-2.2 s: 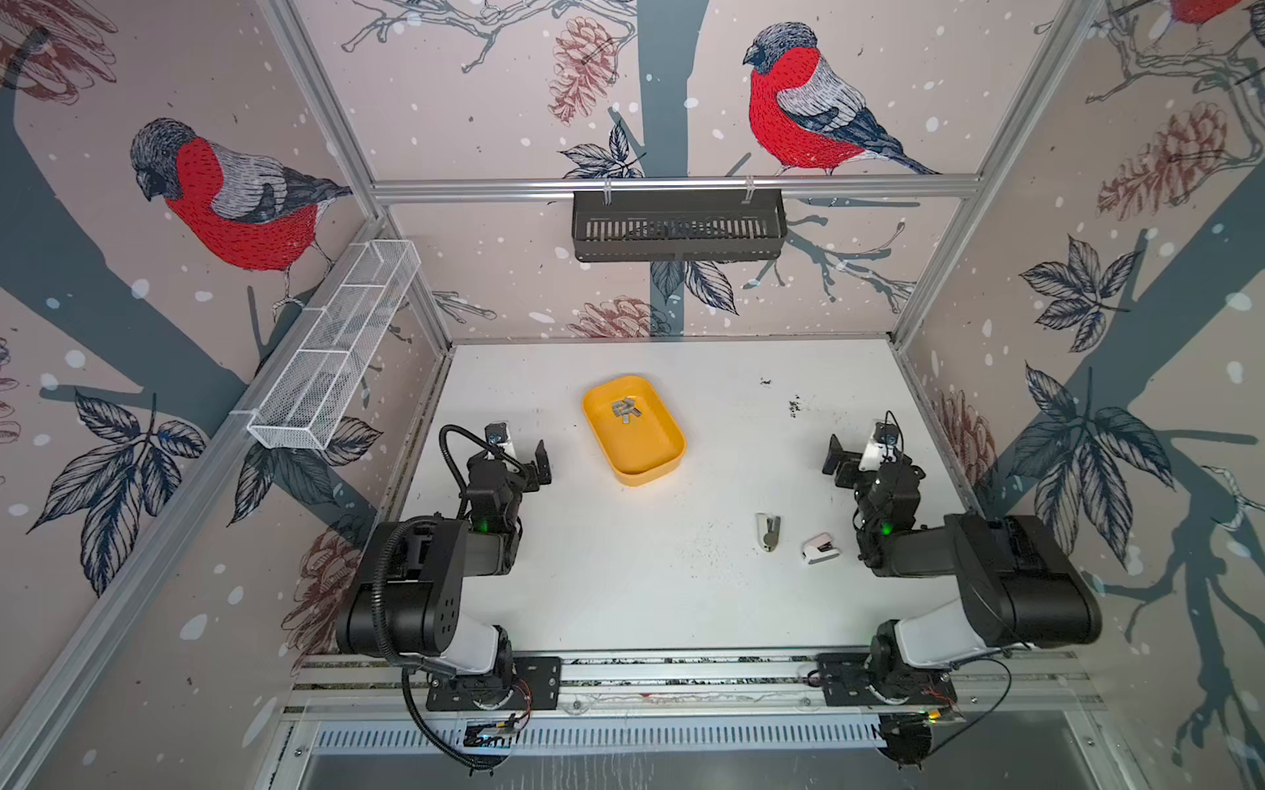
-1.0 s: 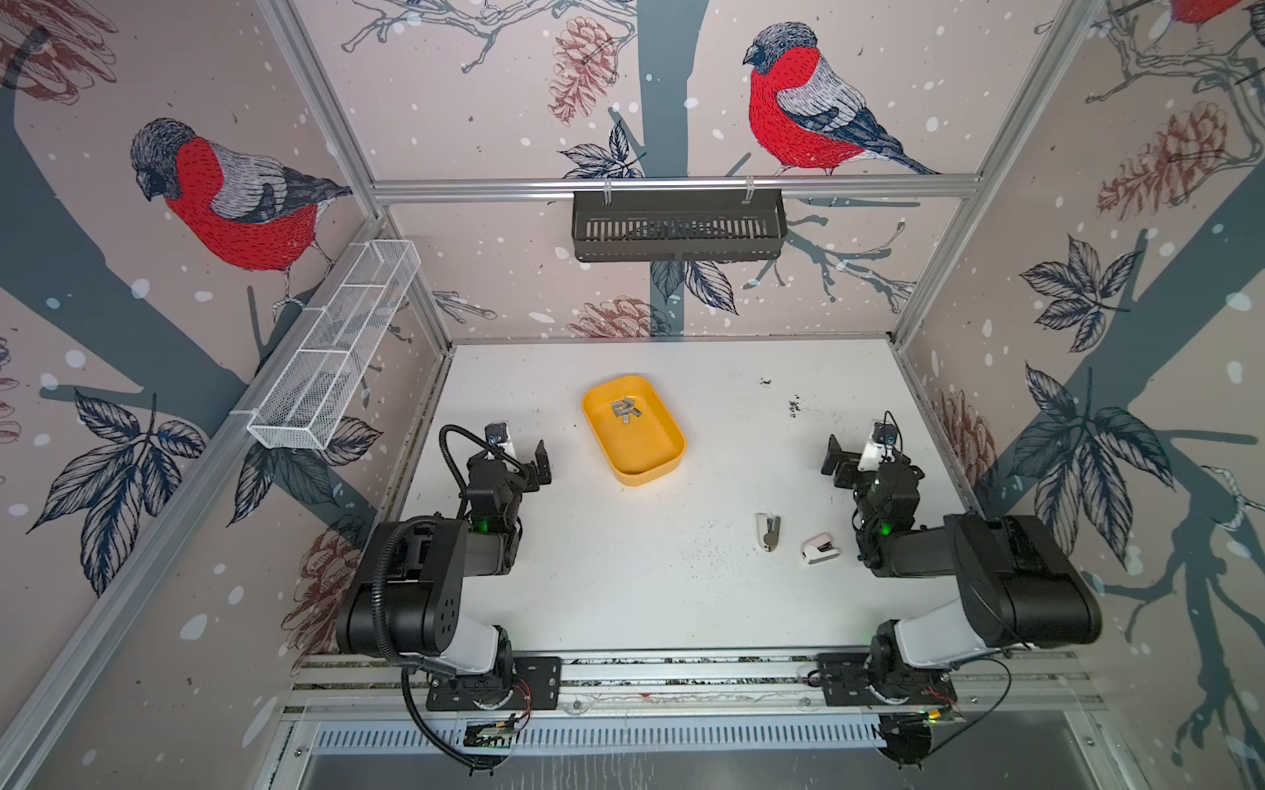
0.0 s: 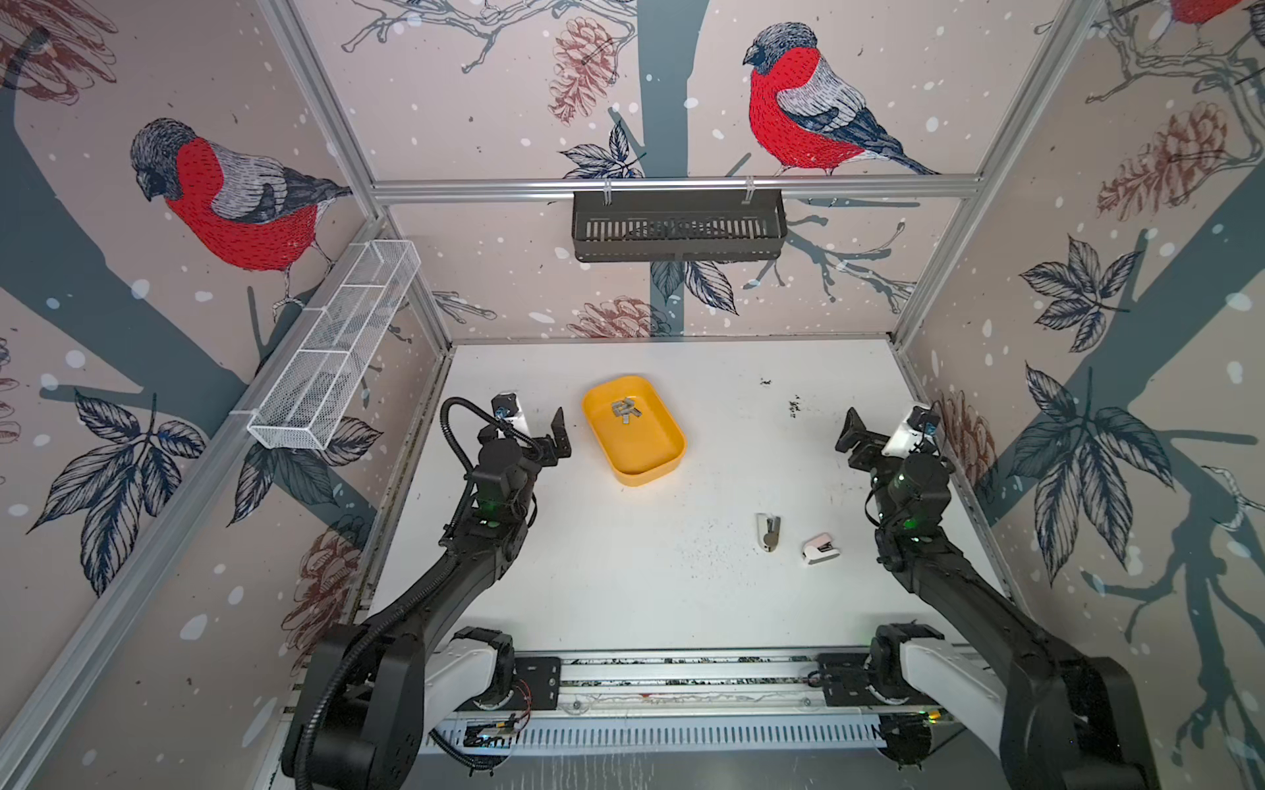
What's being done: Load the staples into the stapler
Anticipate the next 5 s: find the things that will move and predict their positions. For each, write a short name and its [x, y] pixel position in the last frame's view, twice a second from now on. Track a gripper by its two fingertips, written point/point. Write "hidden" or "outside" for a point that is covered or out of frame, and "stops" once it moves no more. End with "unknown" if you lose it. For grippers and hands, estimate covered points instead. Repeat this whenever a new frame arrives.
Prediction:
beige mini stapler: [769, 531] [769, 531] [769, 531] [769, 531] [768, 528] [759, 519] [747, 507] [734, 496] [727, 492] stops
robot's left gripper: [509, 415]/[560, 411] [612, 451]/[655, 460] [646, 494]/[681, 500] [655, 491]/[691, 500] [664, 501]/[698, 508] [689, 504]/[716, 507] [710, 490]/[733, 492] [718, 486]/[730, 487] stops
robot's right gripper: [850, 411]/[900, 424] [796, 457]/[825, 465] [776, 500]/[793, 503] [773, 514]/[784, 517] [774, 516]/[780, 518] [767, 488]/[771, 489] [741, 467]/[744, 468] [732, 472]/[736, 473] stops

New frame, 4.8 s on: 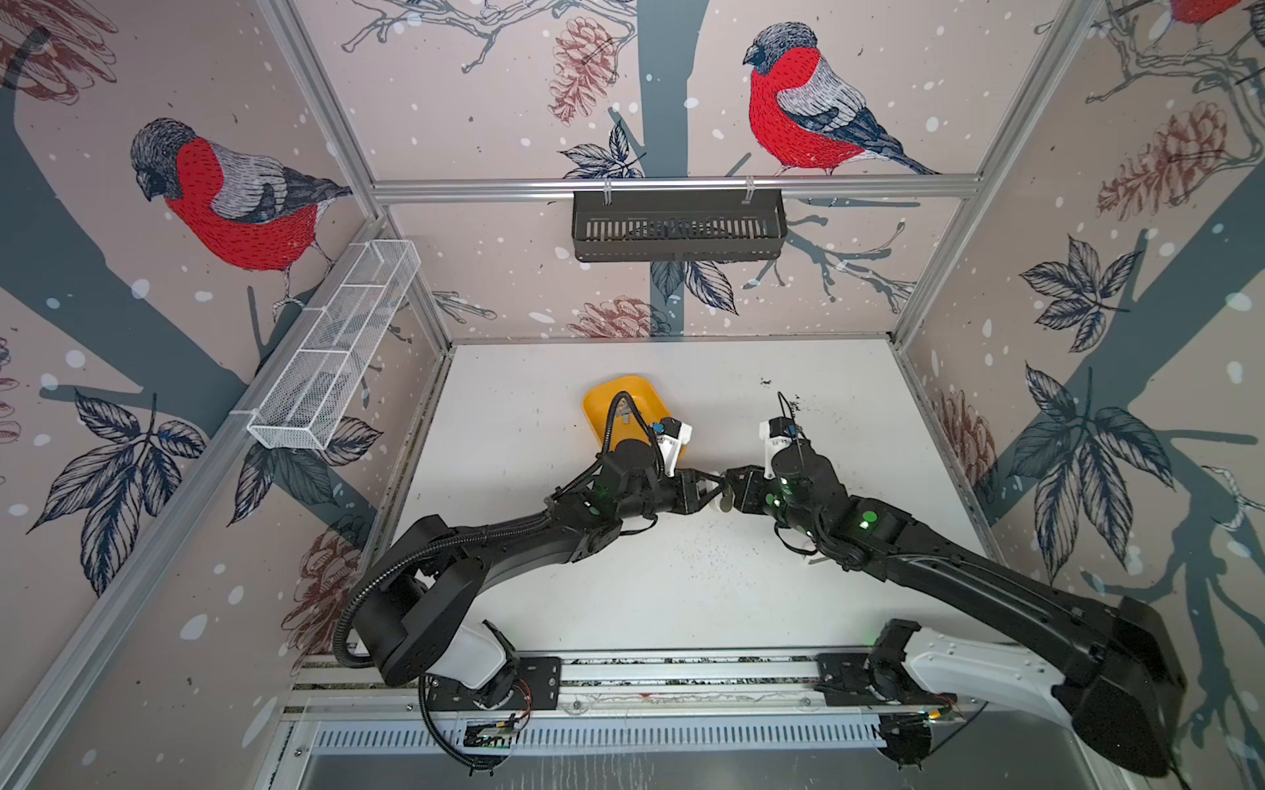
beige mini stapler: [721, 494] [720, 497] [719, 499] [717, 502] [712, 504] [707, 507] [700, 500] [698, 512] [702, 513] [712, 517] [725, 524]
robot's left gripper: [718, 483]/[726, 484] [716, 482]/[724, 483] [716, 486]/[723, 489] [715, 491]/[722, 495] [709, 490]/[717, 494] [710, 486]/[717, 490] [700, 465]/[706, 470] [705, 481]/[707, 487] [708, 480]/[708, 487] [709, 483]/[709, 490] [675, 460]/[697, 485]
robot's right gripper: [728, 473]/[733, 473] [739, 475]/[747, 477] [735, 465]/[751, 469] [716, 480]/[731, 482] [719, 484]/[733, 487] [719, 506]/[733, 507] [729, 499]/[739, 491] [708, 516]/[712, 498] [697, 524]/[699, 508] [693, 518]/[694, 510] [710, 522]/[715, 513]

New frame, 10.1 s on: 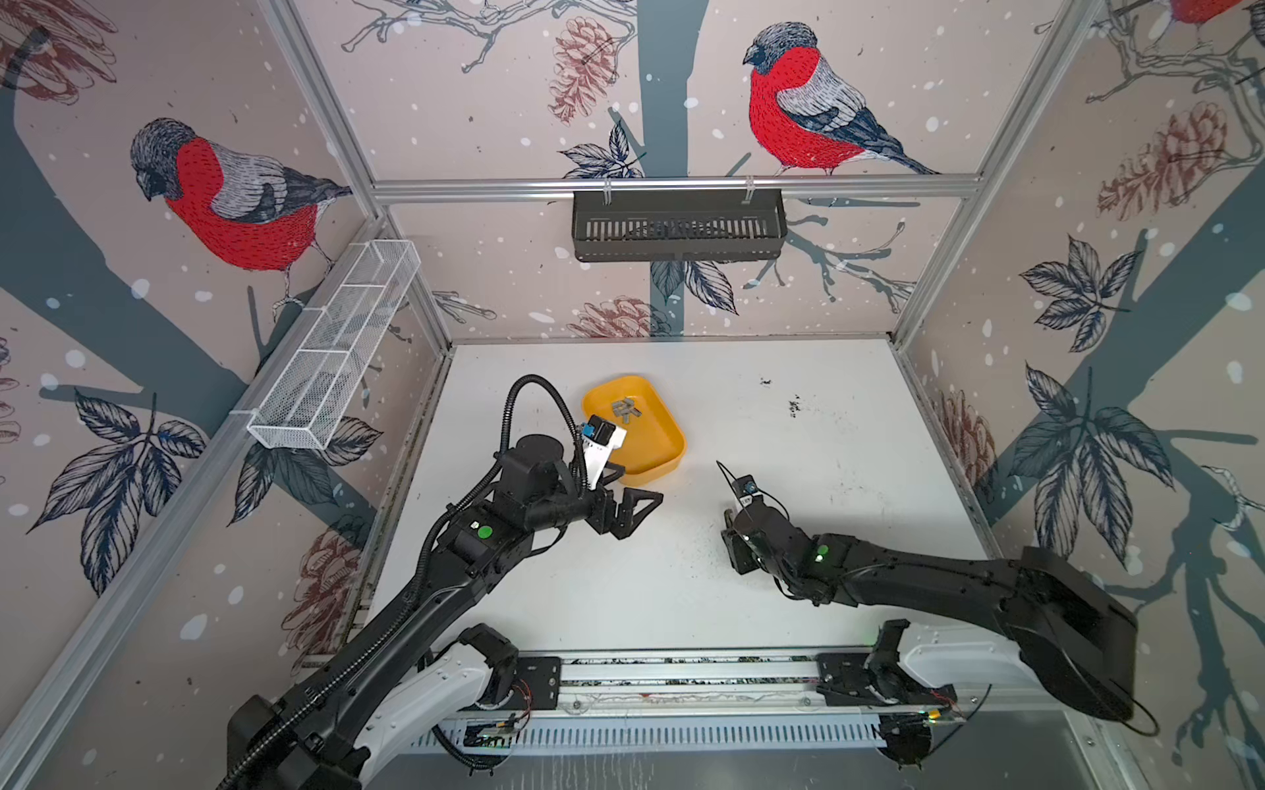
pink mini stapler: hidden hidden [820, 549] [819, 549] [812, 549] [804, 547] [804, 548] [803, 549] [799, 548] [790, 544] [789, 543]
robot's right gripper: [722, 535]/[748, 526] [741, 512]/[768, 508] [806, 508]/[836, 519] [812, 527]/[847, 546] [807, 530]/[830, 544] [795, 512]/[813, 521] [777, 485]/[797, 492] [799, 517]/[827, 529] [786, 531]/[810, 541] [774, 507]/[791, 515] [776, 490]/[794, 498]

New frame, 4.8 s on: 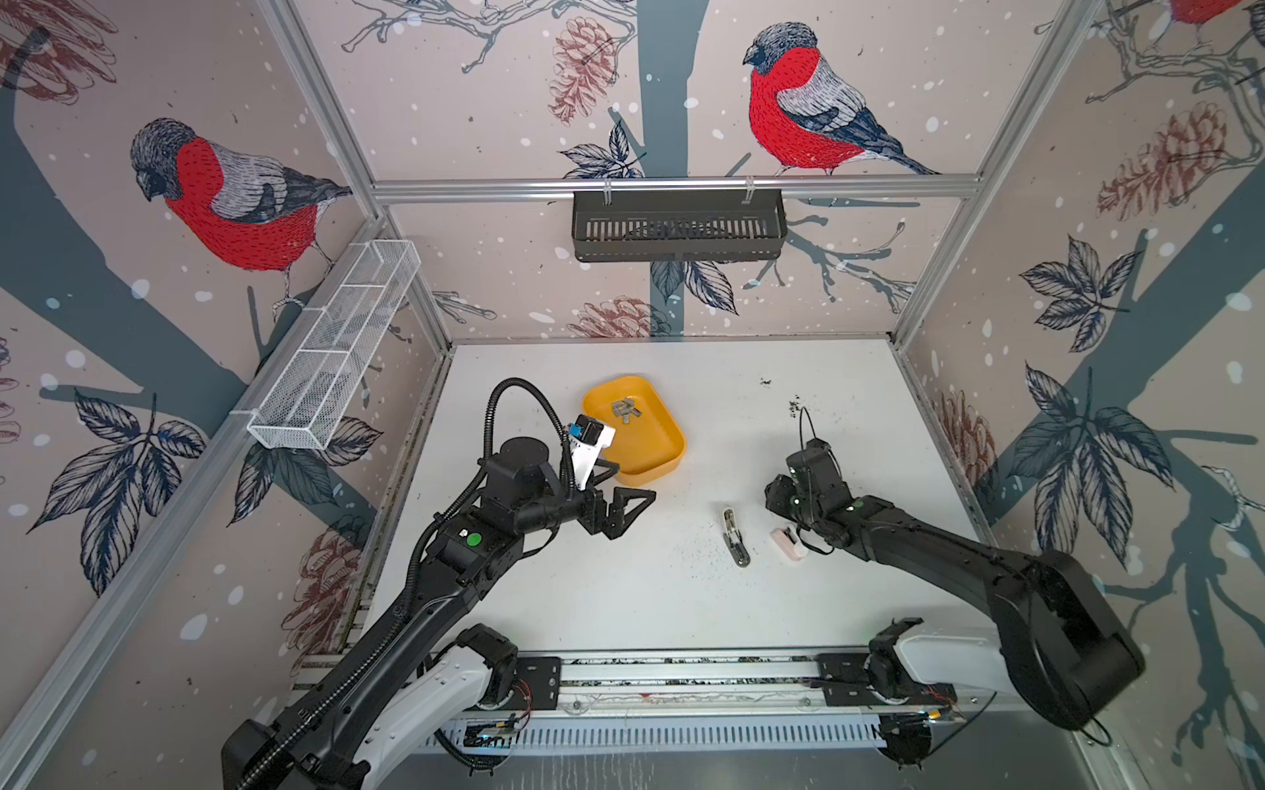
pink mini stapler: [789, 543] [789, 543] [787, 539] [787, 533] [775, 515] [750, 491] [743, 490] stops
robot's left gripper: [620, 467]/[654, 495] [620, 467]/[654, 495] [620, 467]/[654, 495] [619, 467]/[653, 495] [653, 483]/[683, 501] [710, 478]/[736, 479] [725, 474]/[743, 474] [731, 480]/[743, 481] stops
robot's right gripper: [766, 489]/[784, 497] [785, 525]/[807, 533] [789, 526]/[797, 529] [789, 523]/[797, 525] [784, 501]/[788, 502] [757, 475]/[761, 476] [748, 475]/[751, 475] [745, 474]/[749, 474] [746, 473]/[750, 474] [749, 471]/[757, 474] [758, 466]/[769, 470]

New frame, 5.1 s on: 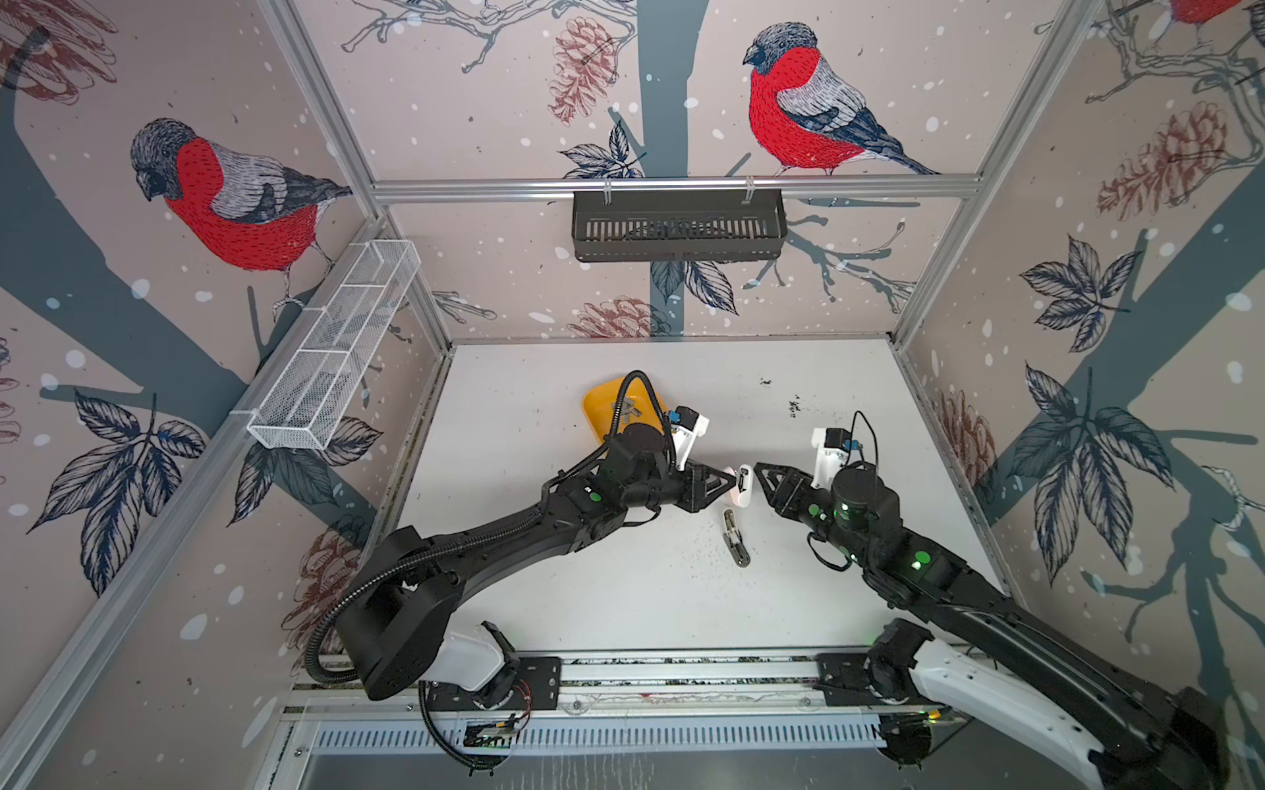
pink mini stapler: [741, 486] [738, 487] [729, 493] [718, 494] [715, 510] [715, 518] [716, 519] [717, 519] [714, 514] [701, 510] [688, 515]
robot's left gripper: [727, 479]/[735, 481] [727, 481]/[735, 484] [719, 480]/[728, 484] [706, 472]/[714, 475] [705, 478]/[708, 485] [712, 487]/[711, 496] [712, 491]/[711, 500] [713, 488]/[713, 497] [679, 457]/[698, 491] [621, 472]/[652, 513] [597, 476]/[634, 514]
robot's right gripper: [755, 466]/[768, 471] [737, 470]/[753, 473] [742, 475]/[761, 479] [742, 486]/[762, 488] [734, 497]/[744, 479] [722, 527]/[723, 503] [711, 533]/[712, 515] [707, 529]/[707, 519] [703, 518]/[708, 508] [692, 516]/[704, 509] [672, 532]/[685, 526]

